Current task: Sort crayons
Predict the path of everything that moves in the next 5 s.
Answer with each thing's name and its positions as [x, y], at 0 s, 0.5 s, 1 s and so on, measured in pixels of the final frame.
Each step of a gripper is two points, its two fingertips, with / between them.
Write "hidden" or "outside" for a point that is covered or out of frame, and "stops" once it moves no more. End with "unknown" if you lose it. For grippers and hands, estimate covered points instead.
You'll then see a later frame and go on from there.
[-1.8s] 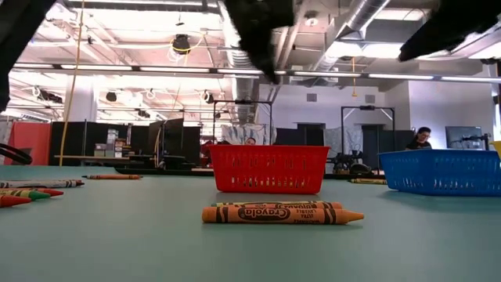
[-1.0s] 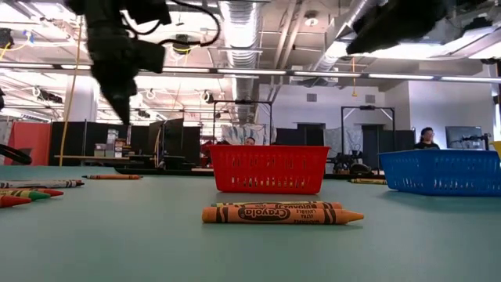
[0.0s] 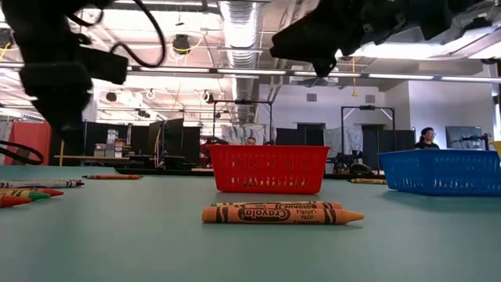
red-orange crayon: [28, 192] [28, 192] [28, 192] [24, 192] [20, 191] [124, 132] [292, 68] [418, 108] [438, 118] hidden hidden
robot's left gripper: [82, 151]/[82, 152] [70, 172]/[69, 172] [32, 162]/[8, 157] [2, 190]/outside [3, 202]/outside [126, 131]/[125, 131] [288, 76]/[288, 75] [415, 112]/[415, 111] [434, 123]/[437, 121] [401, 102]/[408, 92] [301, 100]/[303, 94]
robot's right gripper: [273, 42]/[271, 51] [273, 38]/[271, 48] [273, 47]/[271, 56] [275, 48]/[273, 57] [280, 40]/[277, 50] outside/[320, 10] outside outside outside outside outside

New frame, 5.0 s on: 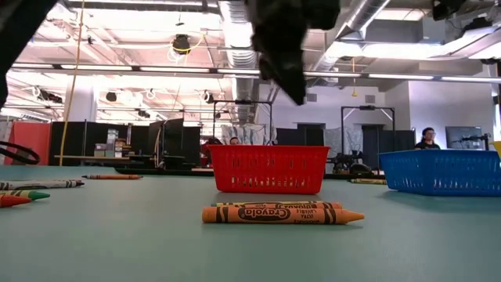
orange crayon: [282, 215] [282, 215] [282, 215] [279, 215] [274, 215] [272, 215] [282, 156] [328, 95] [389, 95] [426, 117] hidden
orange crayon: [274, 210] [274, 210] [274, 210] [274, 210] [274, 210] [268, 208] [266, 206] stops
green crayon: [273, 207] [273, 207] [273, 207] [273, 207] [273, 207] [262, 203] [250, 197] [243, 193] stops
robot's left gripper: [301, 100]/[303, 94] [313, 86]/[316, 74] [342, 117]/[352, 103] [346, 130]/[362, 117] [338, 189]/[353, 195] [287, 232]/[286, 249] [289, 227]/[288, 228] [359, 65]/[359, 65] [399, 95]/[400, 94] [447, 106]/[448, 106] [442, 109]/[449, 107]
robot's right gripper: outside [421, 3]/[410, 10] [437, 1]/[422, 9] [427, 8]/[414, 14] [416, 13]/[404, 19] [404, 17]/[394, 22] [390, 17]/[383, 23] [413, 17]/[402, 26] outside/[434, 1] outside outside

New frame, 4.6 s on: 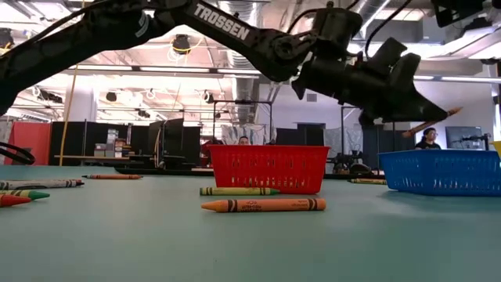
orange crayon: [115, 177] [115, 177] [115, 177] [115, 177] [115, 177] [115, 177] [115, 177] [117, 177] [132, 172] [162, 160] [264, 99]
robot's left gripper: [444, 112]/[445, 111] [439, 106]/[447, 103] [362, 78]/[367, 77] [279, 84]/[281, 81] [216, 87]/[217, 84] [142, 140]/[142, 142] [130, 164]/[131, 165] [133, 178]/[134, 179] [135, 180]/[135, 180] [175, 158]/[175, 157] [276, 85]/[276, 85]
robot's right gripper: outside outside [416, 1]/[410, 8] [364, 43]/[363, 48] [311, 90]/[311, 93] [286, 104]/[286, 108] [282, 99]/[282, 103] [283, 100]/[283, 105] [286, 108]/[286, 112] [301, 99]/[299, 104] [325, 28]/[319, 37]

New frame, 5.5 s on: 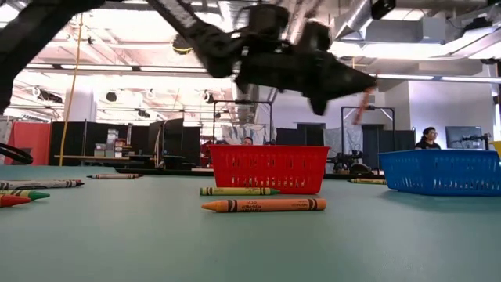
orange crayon: [366, 99] [408, 120] [415, 126] hidden hidden hidden hidden hidden hidden hidden hidden
robot's left gripper: [374, 84]/[374, 83] [427, 100]/[428, 99] [424, 114]/[425, 112] [404, 110]/[407, 99] [296, 104]/[299, 101] [227, 78]/[229, 76] [202, 89]/[206, 87] [195, 89]/[197, 89] stops
robot's right gripper: outside outside outside outside [355, 32]/[352, 37] [305, 111]/[307, 113] [284, 165]/[286, 165] [275, 176]/[277, 175] [287, 184]/[288, 183] [287, 160]/[288, 160] [294, 166]/[295, 166]

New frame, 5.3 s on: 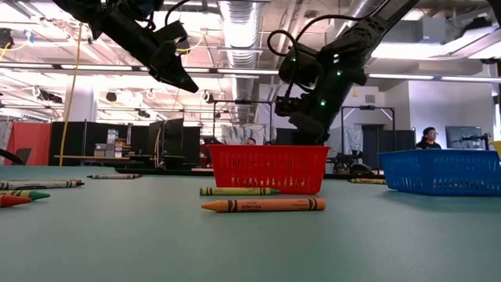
green crayon: hidden hidden hidden hidden [274, 95] [265, 129] hidden hidden hidden hidden hidden
robot's left gripper: [197, 90]/[198, 89] [197, 90]/[198, 89] [197, 90]/[199, 88] [197, 88]/[198, 86] [189, 83]/[191, 79] [191, 77]/[192, 72] [191, 77]/[192, 72] [190, 88]/[190, 83] [154, 109]/[150, 98] [76, 83]/[54, 66] [22, 161]/outside
robot's right gripper: [286, 167]/[288, 167] [283, 165]/[286, 164] [285, 188]/[287, 186] [292, 180]/[292, 180] [279, 101]/[279, 101] [267, 133]/[267, 133] [273, 140]/[275, 141] [295, 89]/[294, 92] [291, 45]/[288, 51] [279, 9]/[276, 25] outside

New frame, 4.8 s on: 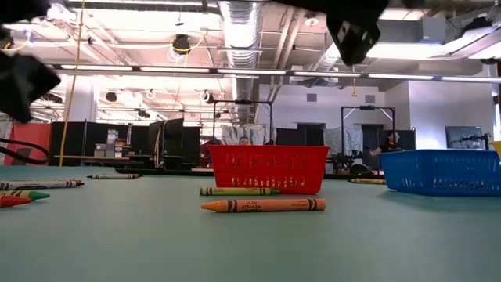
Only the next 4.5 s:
green crayon: [21, 195] [20, 195] [18, 196] [43, 175] [108, 125] [198, 88] [249, 118] [272, 145] hidden hidden
robot's left gripper: [26, 117]/outside [11, 196]/outside [5, 210]/outside [37, 206]/[34, 207] [122, 132]/[121, 132] [217, 64]/[216, 63] [282, 127]/[282, 126] [275, 150]/[275, 148] [262, 114]/[262, 111] [218, 107]/[216, 107]
robot's right gripper: outside outside outside outside outside [308, 6]/[300, 27] [368, 112]/[353, 116] [387, 72]/[372, 79] [344, 78]/[337, 83] [338, 64]/[331, 71]

